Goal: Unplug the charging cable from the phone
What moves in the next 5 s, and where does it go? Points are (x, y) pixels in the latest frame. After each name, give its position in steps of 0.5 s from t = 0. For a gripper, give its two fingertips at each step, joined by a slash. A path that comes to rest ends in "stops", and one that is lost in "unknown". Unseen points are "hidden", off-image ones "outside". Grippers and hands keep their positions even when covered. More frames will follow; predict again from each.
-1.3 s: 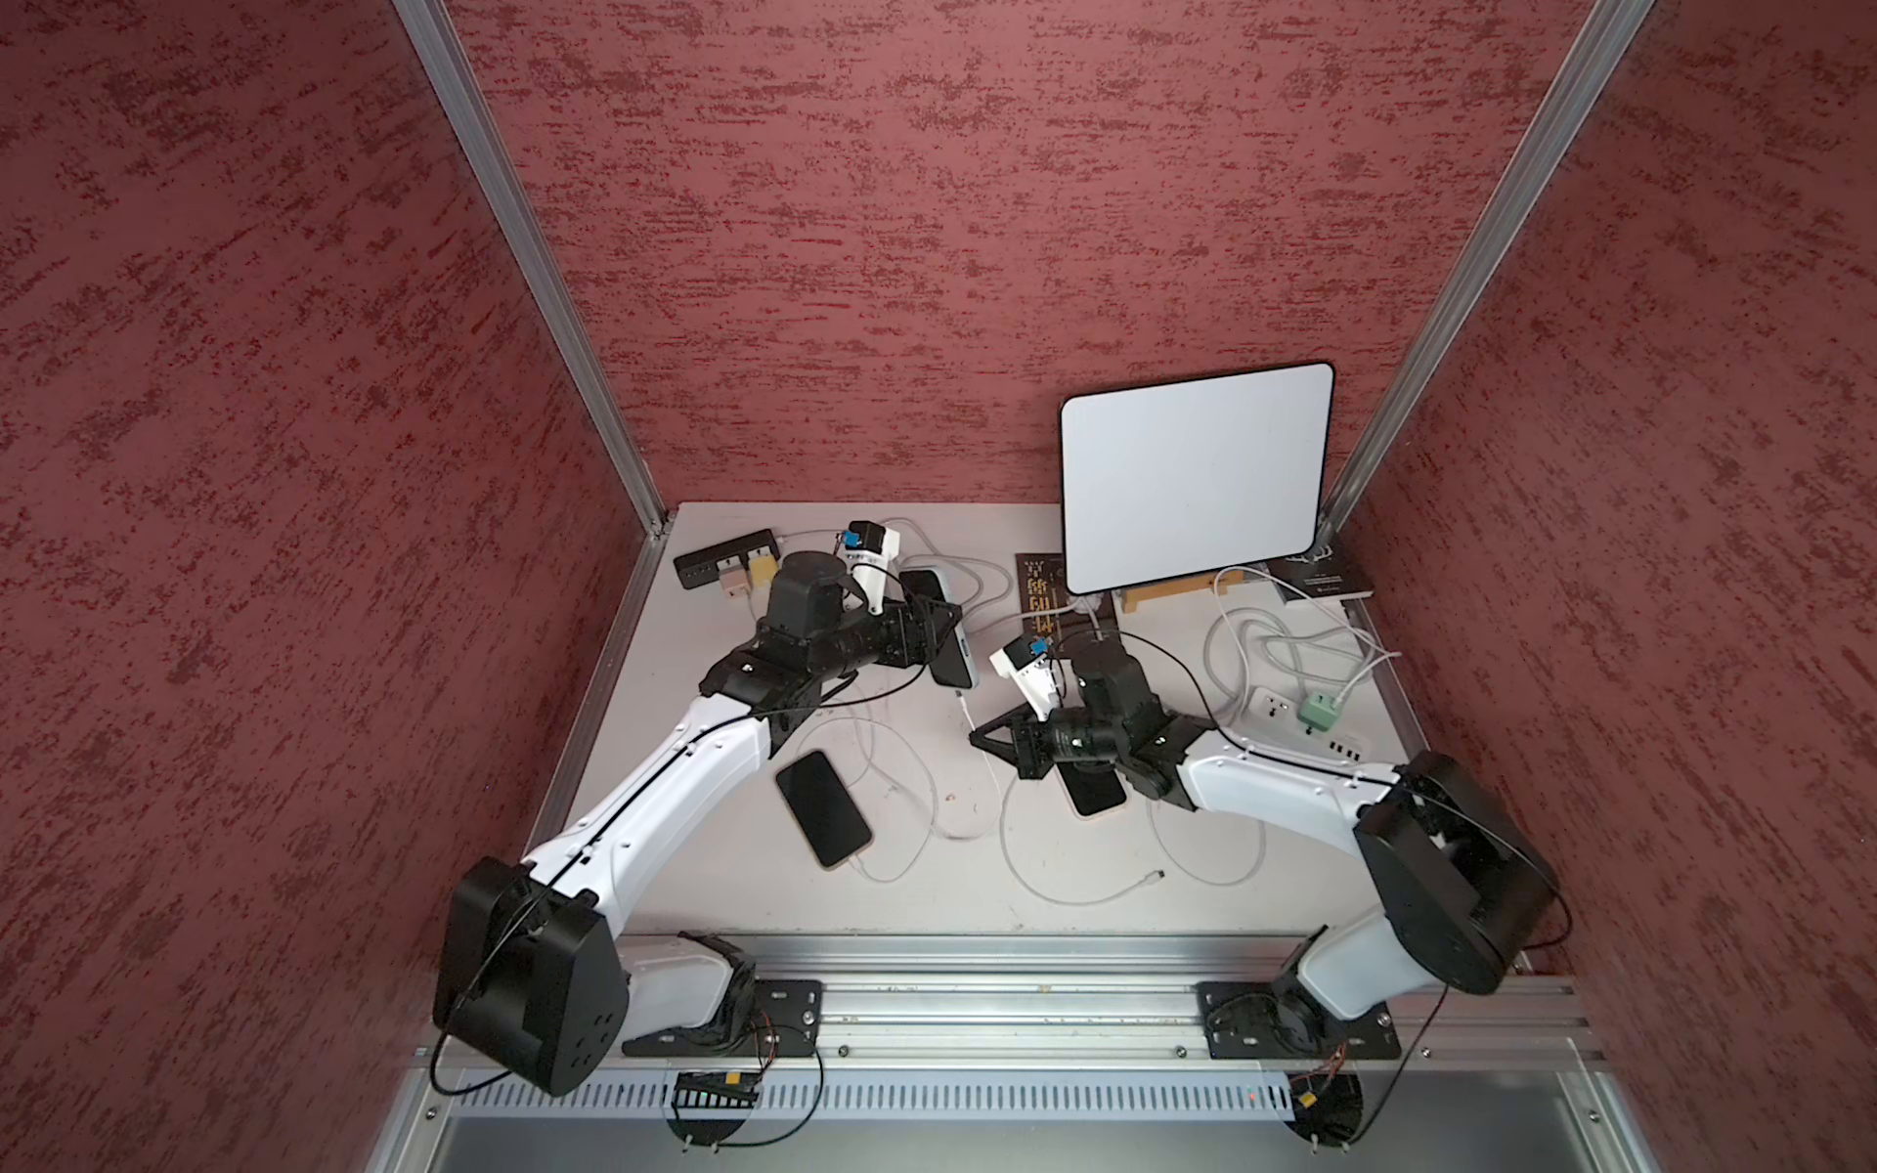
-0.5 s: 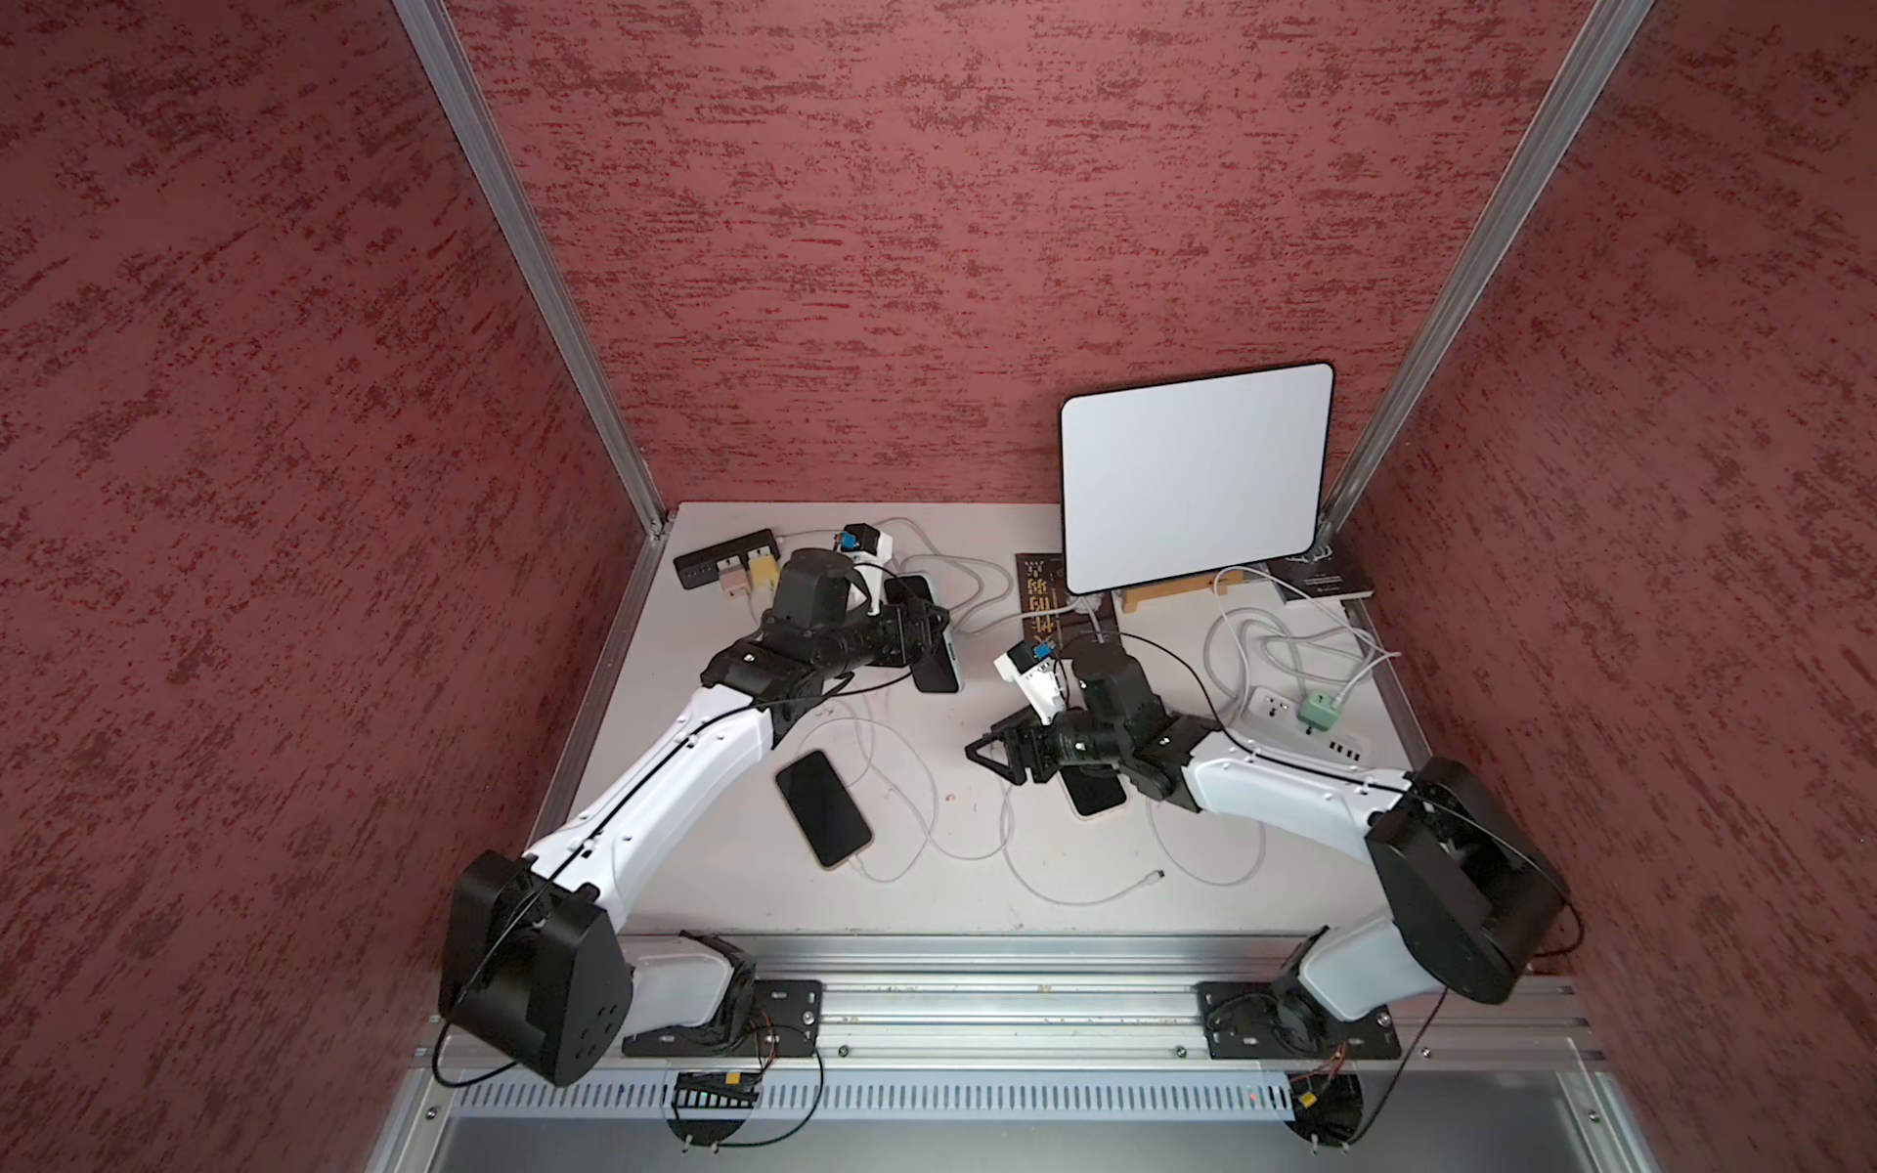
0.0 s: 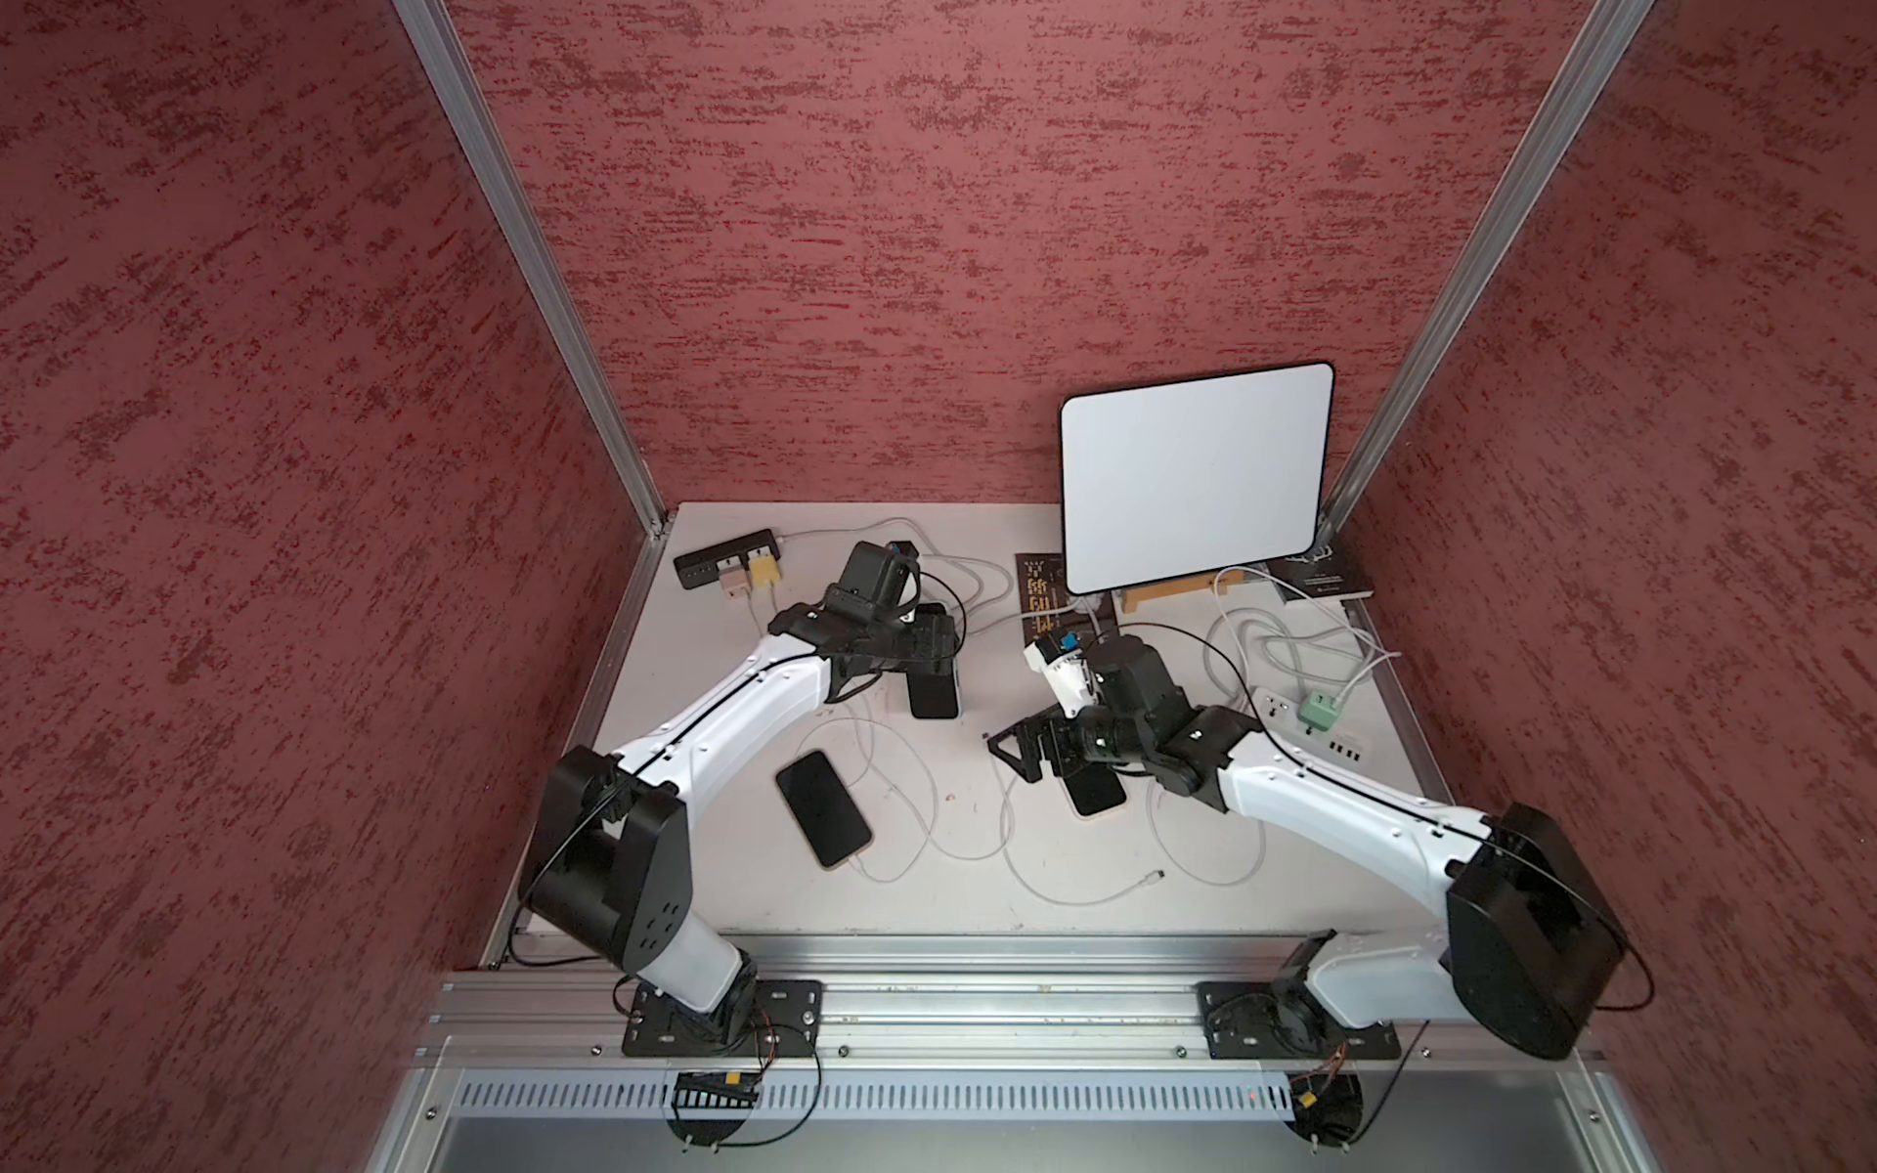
black phone: (930, 663) (935, 677) (940, 691) (944, 702) stops
robot's left gripper: (904, 643)/(958, 645) (918, 663)/(971, 670) (922, 672)/(973, 683) (925, 677)/(975, 689) (925, 685)/(975, 699) (913, 682)/(976, 698) (893, 649)/(962, 656) (859, 637)/(928, 634) (852, 642)/(920, 636) stops
robot's right gripper: (988, 747)/(1038, 722) (1014, 736)/(1072, 713) (1024, 734)/(1084, 711) (1029, 737)/(1090, 715) (1034, 735)/(1095, 713) (1034, 737)/(1095, 714) (993, 766)/(1049, 736) (882, 818)/(941, 772) (828, 843)/(892, 796) (807, 853)/(869, 806) (804, 858)/(864, 808)

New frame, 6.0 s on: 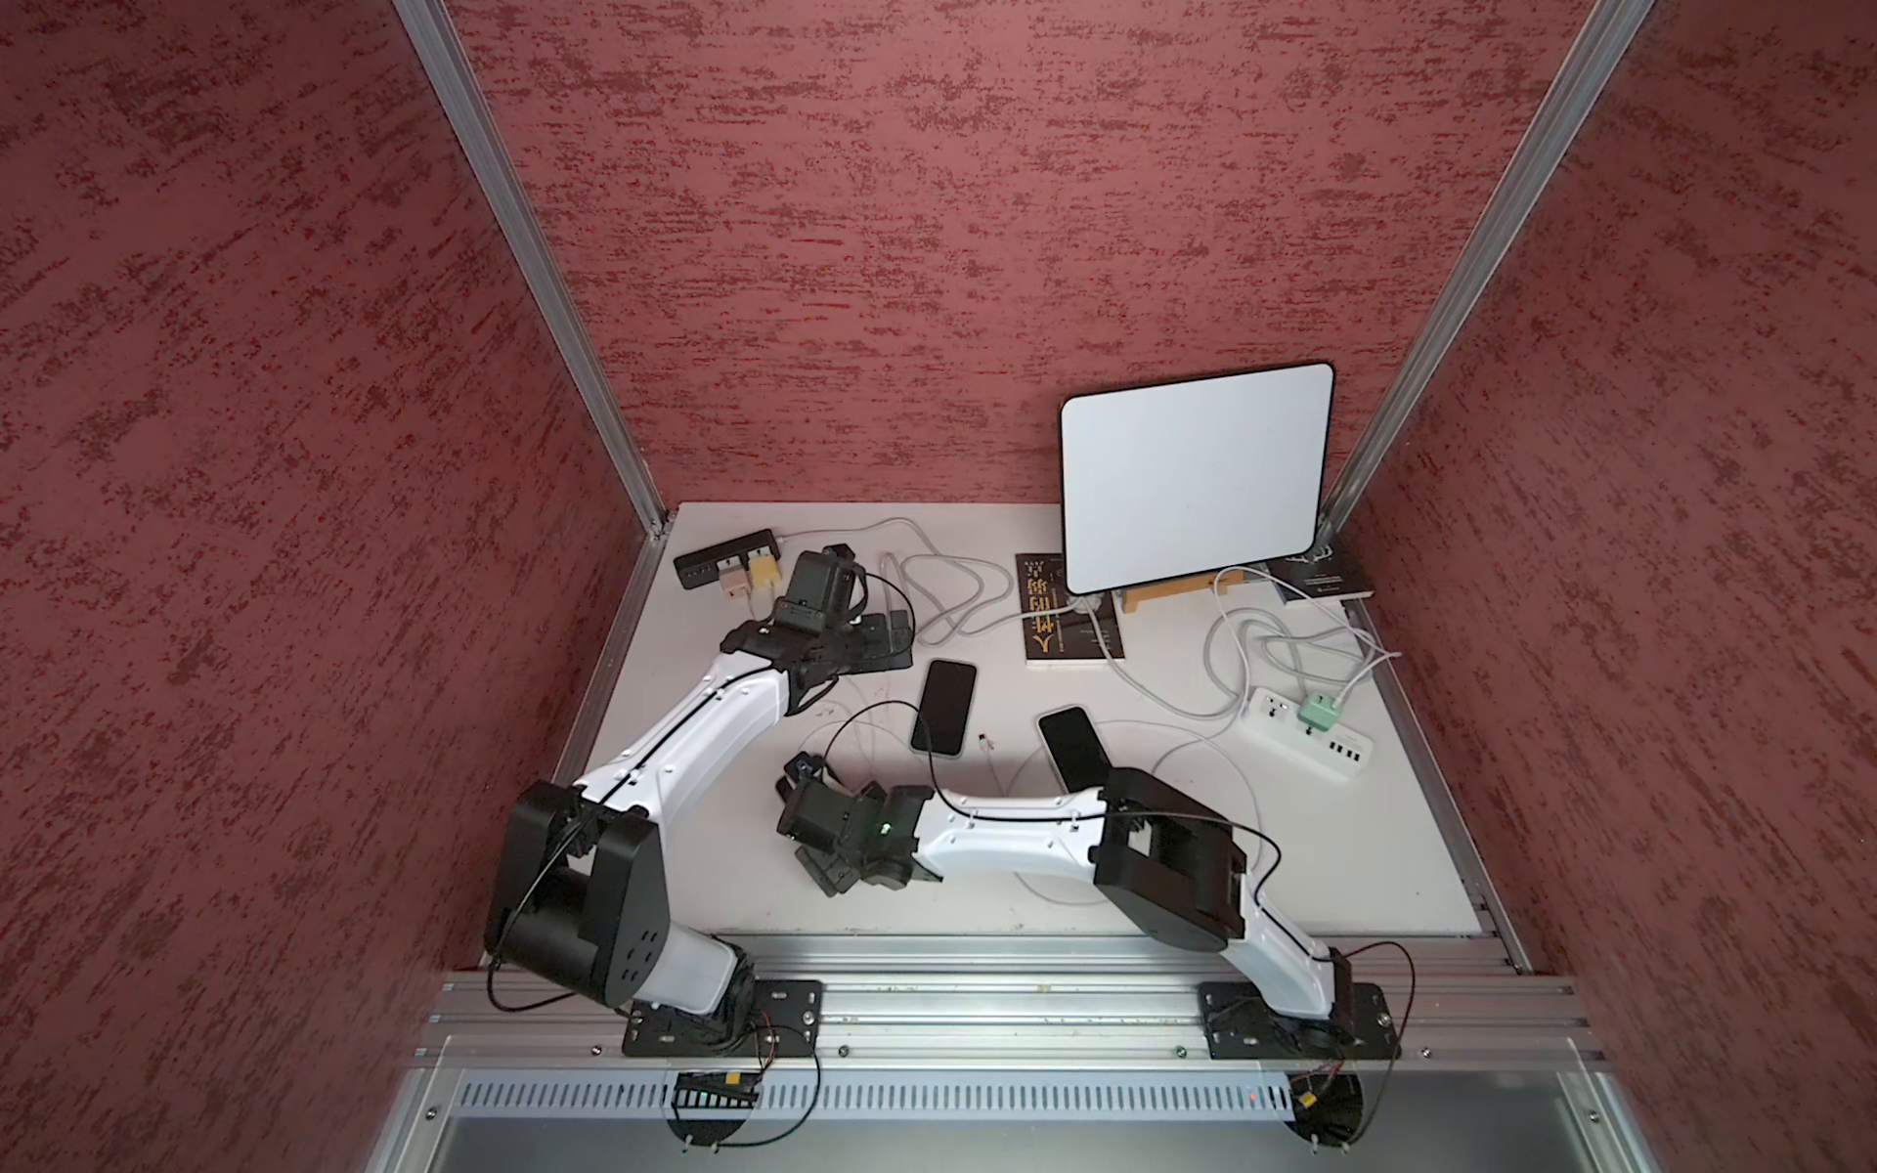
phone in pink case: (824, 806) (829, 814) (835, 822) (840, 828) (841, 830) (839, 830) (844, 830) (860, 816) (896, 783) (936, 743) (953, 706)
robot's left gripper: (843, 645)/(910, 638) (847, 641)/(914, 635) (846, 643)/(913, 636) (842, 640)/(909, 632) (841, 640)/(908, 632) (841, 641)/(908, 633) (839, 641)/(907, 634) (837, 636)/(904, 628) (837, 632)/(902, 623) (866, 624)/(923, 618) (885, 621)/(938, 618)
robot's right gripper: (819, 852)/(864, 811) (839, 831)/(872, 800) (821, 834)/(876, 786) (815, 854)/(873, 799) (817, 862)/(873, 807) (824, 862)/(875, 811) (829, 856)/(871, 813) (849, 849)/(890, 805) (899, 810)/(944, 777) (919, 764)/(956, 751) (946, 714)/(963, 716)

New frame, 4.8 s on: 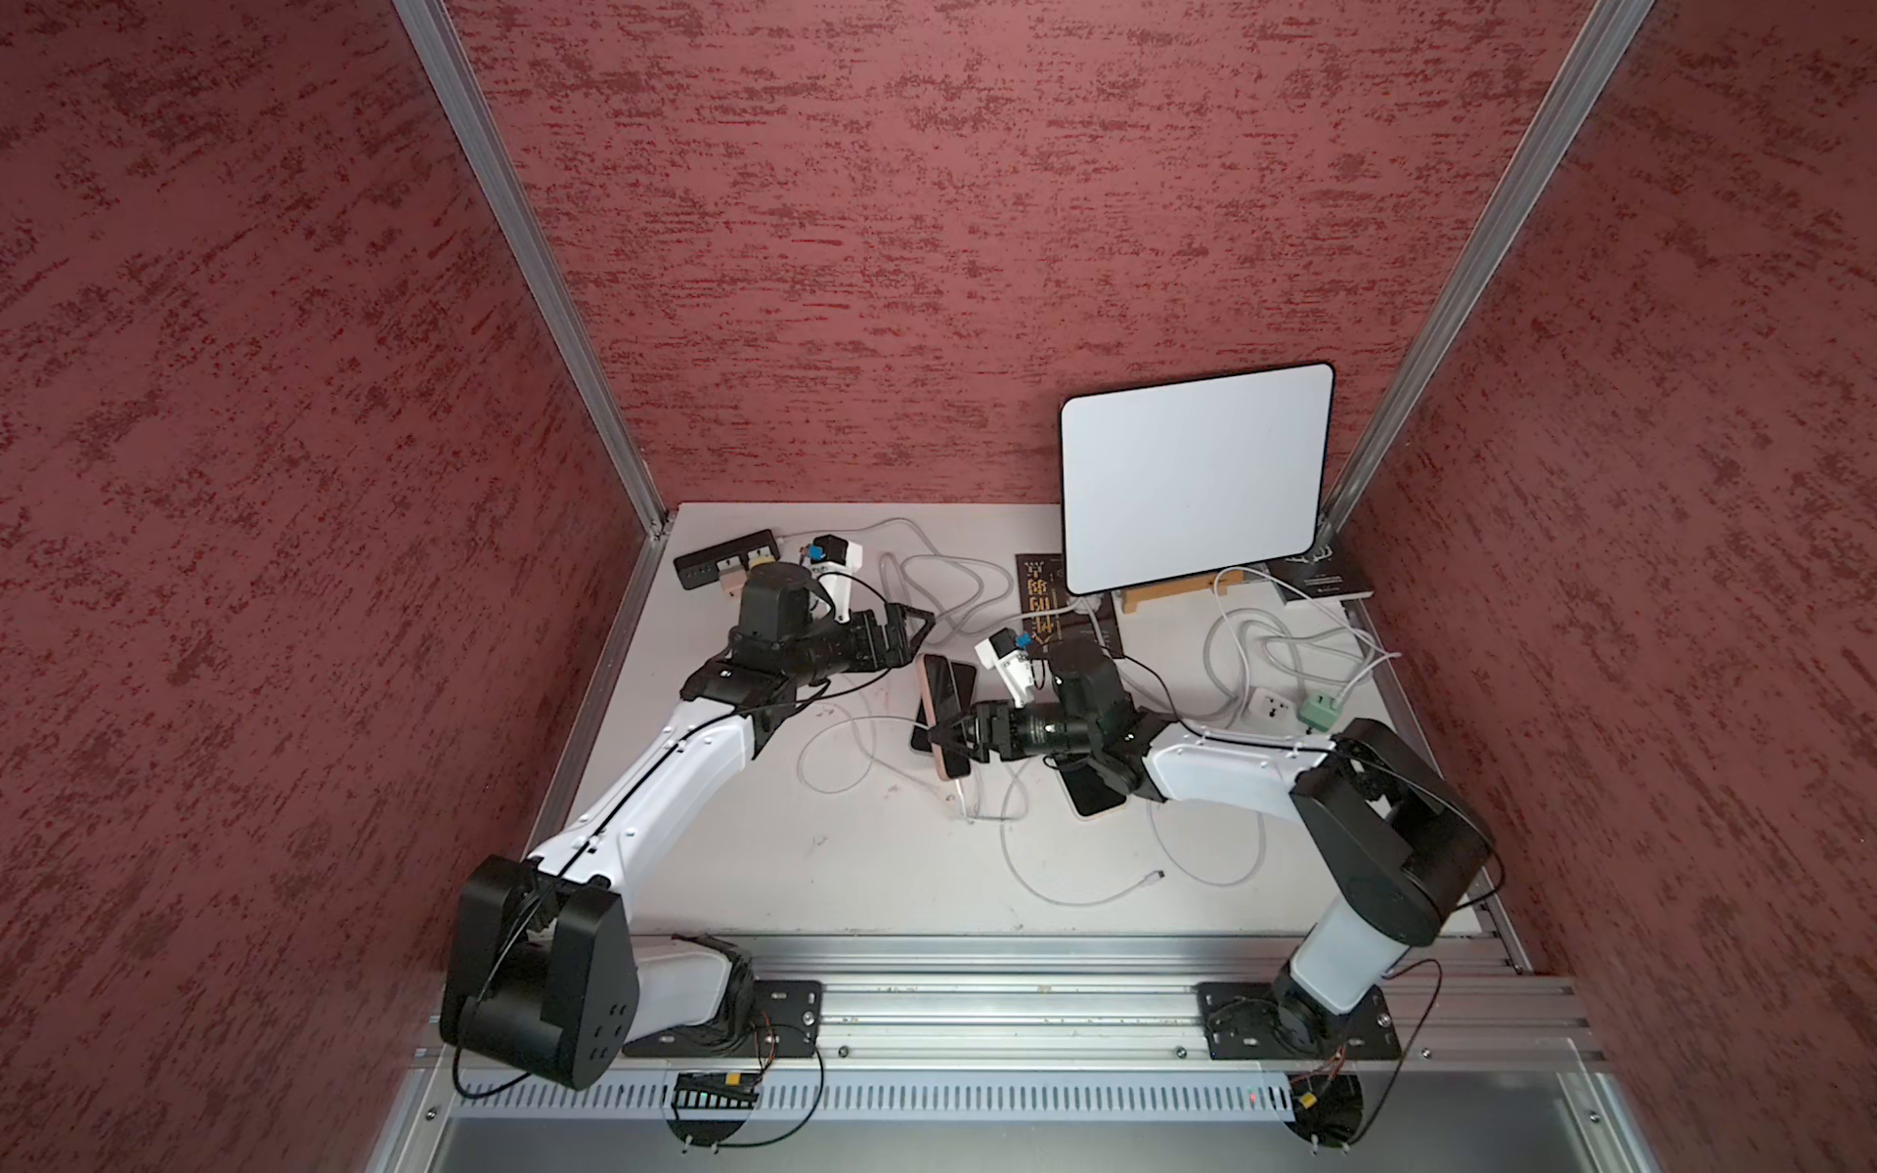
phone in pink case: (944, 718) (965, 697) (978, 695) (980, 695) (980, 695) (979, 695) (975, 691) (965, 681) stops
robot's left gripper: (878, 624)/(932, 619) (904, 619)/(949, 618) (943, 626)/(969, 635) (965, 640)/(984, 654) (978, 650)/(993, 663) (977, 651)/(992, 662) (962, 645)/(977, 653) stops
robot's right gripper: (932, 732)/(957, 730) (964, 711)/(976, 713) (975, 712)/(979, 707) (979, 713)/(975, 706) (979, 715)/(974, 708) (979, 716)/(974, 707) (992, 735)/(990, 715) (1002, 767)/(1009, 735) (980, 791)/(993, 765) (980, 786)/(984, 775) (978, 785)/(979, 784)

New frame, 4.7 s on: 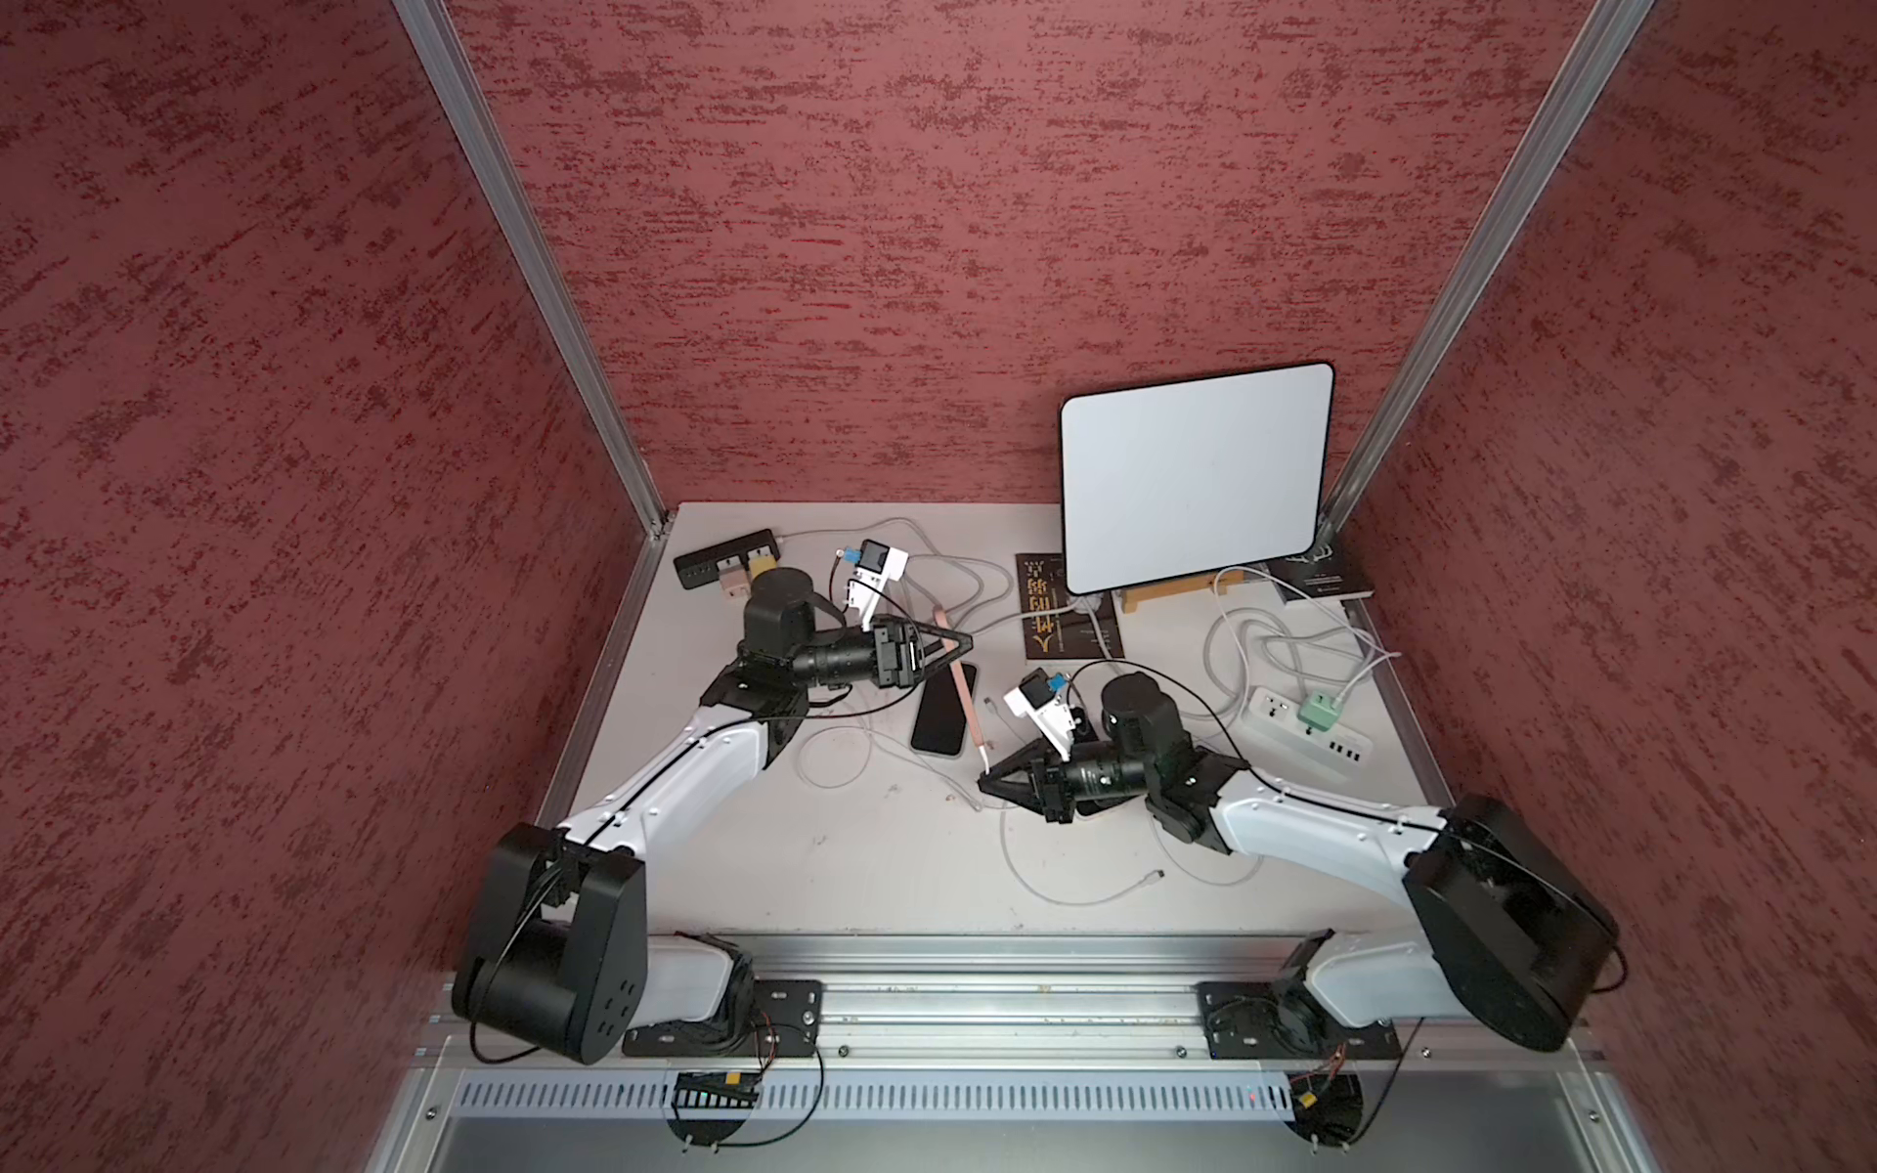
phone in pink case: (962, 677) (962, 677) (958, 676) (956, 674) (958, 678) (958, 683) (956, 686) (956, 686) (957, 688) (960, 700) (953, 733)
robot's left gripper: (952, 636)/(970, 643) (950, 636)/(969, 642) (946, 635)/(965, 639) (944, 634)/(963, 638) (948, 633)/(965, 639) (956, 640)/(970, 650) (957, 639)/(970, 651) (959, 643)/(971, 656) (958, 642)/(971, 655) (941, 627)/(963, 642) (868, 609)/(909, 605)
robot's right gripper: (978, 787)/(980, 783) (980, 784)/(981, 783) (977, 796)/(978, 794) (972, 809)/(984, 785) (969, 783)/(987, 747) (968, 748)/(978, 721) (956, 733)/(966, 710) (953, 728)/(965, 709) (952, 724)/(960, 707) (956, 734)/(965, 719) (963, 781)/(984, 759)

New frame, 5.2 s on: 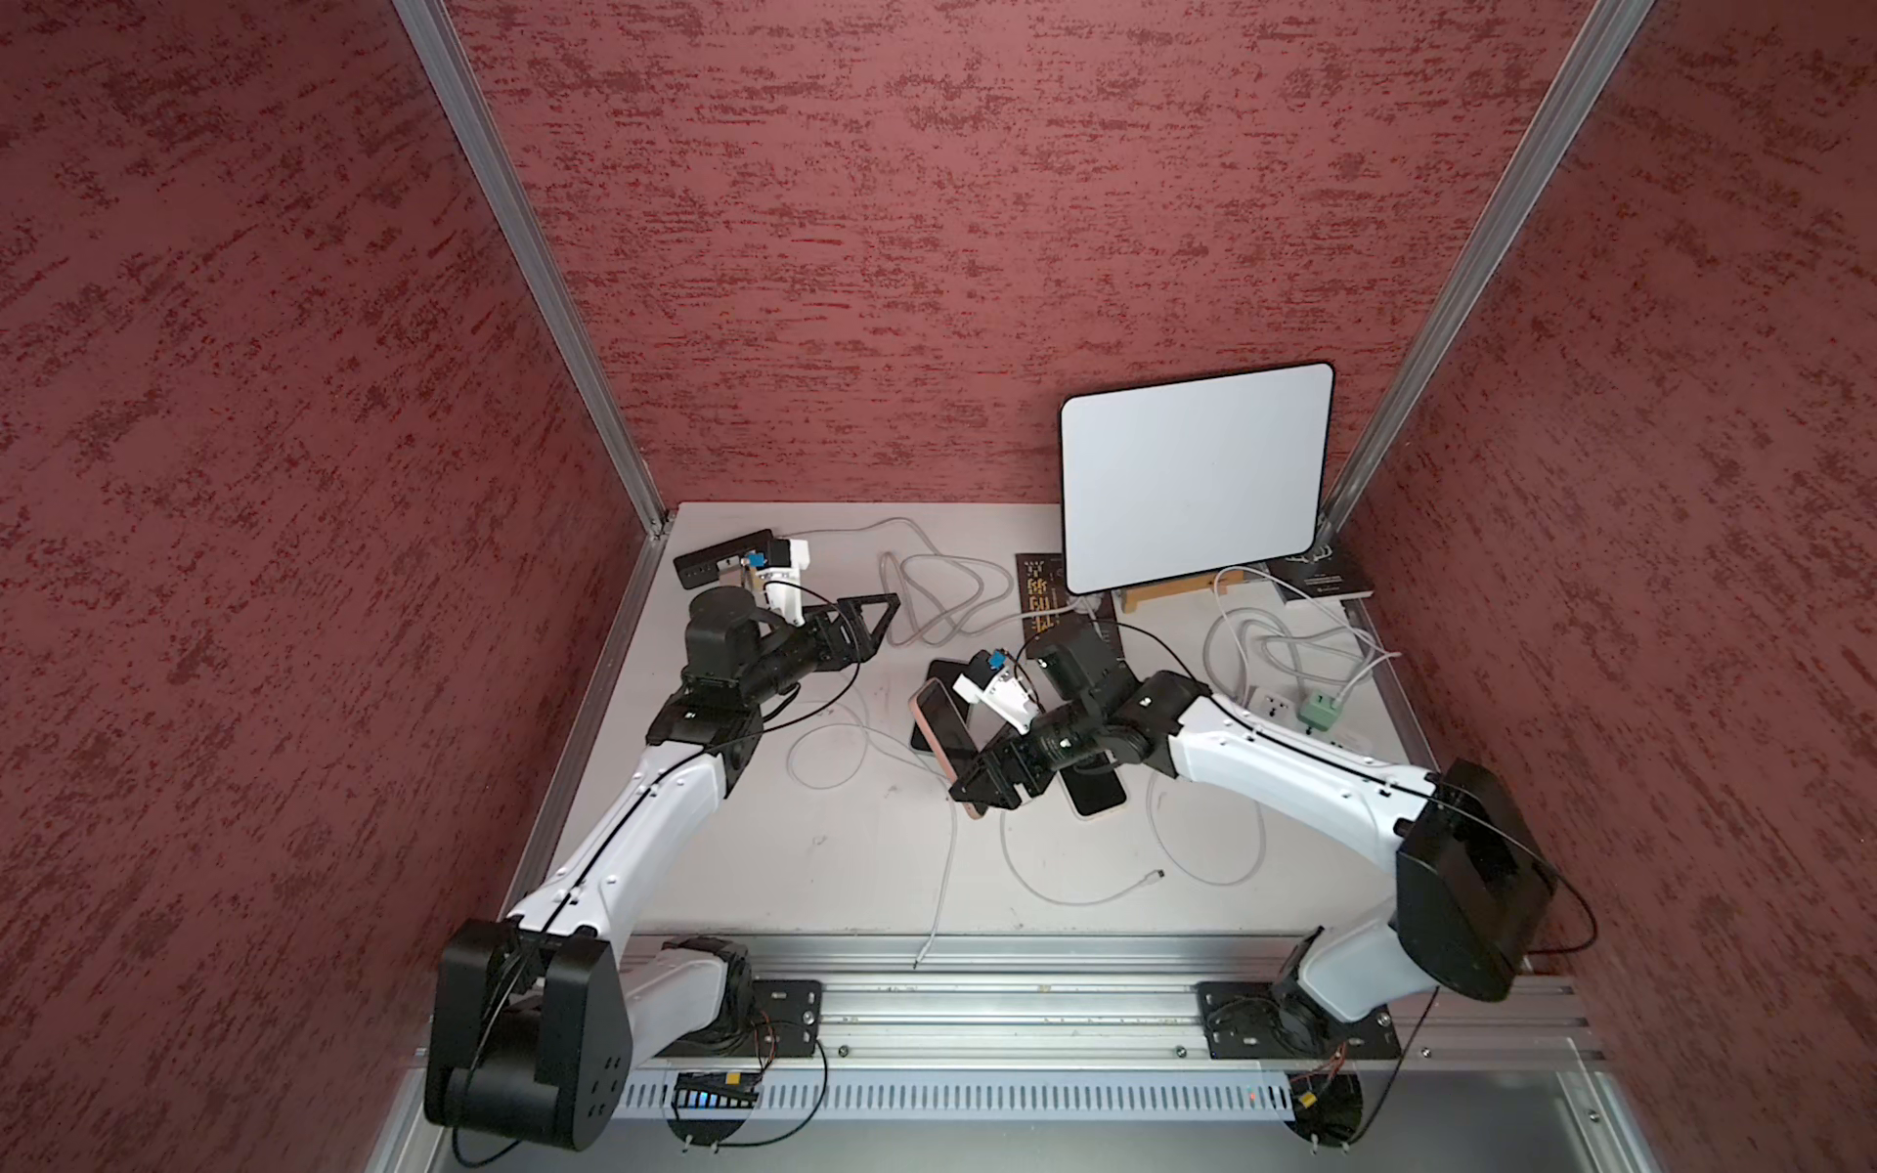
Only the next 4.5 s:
phone in pink case: (947, 748) (930, 801) (912, 839) stops
robot's left gripper: (850, 607)/(896, 600) (831, 616)/(884, 604) (828, 616)/(881, 605) (824, 618)/(879, 607) (819, 623)/(876, 613) (761, 640)/(822, 628) (744, 656)/(810, 656) (752, 668)/(817, 673) (743, 657)/(810, 661) (739, 654)/(806, 656)
robot's right gripper: (953, 796)/(978, 766) (942, 850)/(973, 803) (931, 875)/(958, 819) (933, 885)/(956, 827) (934, 888)/(958, 828) (960, 817)/(1004, 756) (1078, 685)/(1143, 662) (1167, 652)/(1237, 648) (1196, 659)/(1266, 663) (1202, 653)/(1273, 661)

